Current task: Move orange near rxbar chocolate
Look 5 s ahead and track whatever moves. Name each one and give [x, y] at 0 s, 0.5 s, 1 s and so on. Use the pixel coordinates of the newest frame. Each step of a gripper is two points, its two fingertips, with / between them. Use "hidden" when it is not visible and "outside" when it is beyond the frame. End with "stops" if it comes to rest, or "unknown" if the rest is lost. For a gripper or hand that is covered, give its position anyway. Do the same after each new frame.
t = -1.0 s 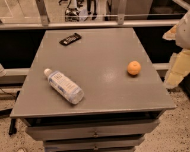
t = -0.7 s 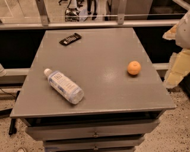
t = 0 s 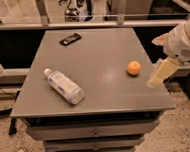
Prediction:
orange: [134, 68] [134, 68] [134, 68] [134, 68] [134, 68] [134, 67] [131, 60] [127, 53] [121, 52] [111, 40] [102, 30]
robot gripper with yellow fingers: [149, 85]/[153, 42] [139, 81]/[147, 44] [132, 79]/[143, 46] [129, 79]/[141, 50] [127, 78]/[138, 54] [128, 72]/[134, 58] [126, 64]/[130, 53] [121, 57]/[125, 46] [115, 55]/[119, 45] [105, 44]/[110, 34] [97, 33]/[102, 24]

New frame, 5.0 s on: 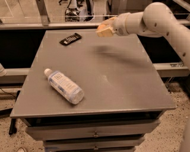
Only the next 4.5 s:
orange: [102, 30] [94, 29] [86, 30] [81, 33] [80, 35] [79, 36] [78, 37] [78, 38] stops
robot gripper with yellow fingers: [97, 33]/[102, 24] [90, 32]/[94, 23] [81, 34]/[85, 24] [77, 36]/[81, 27] [75, 38]/[79, 29] [74, 41]/[81, 27] [74, 45]/[82, 25] [75, 46]/[85, 23] [80, 45]/[90, 22] [89, 44]/[99, 21]

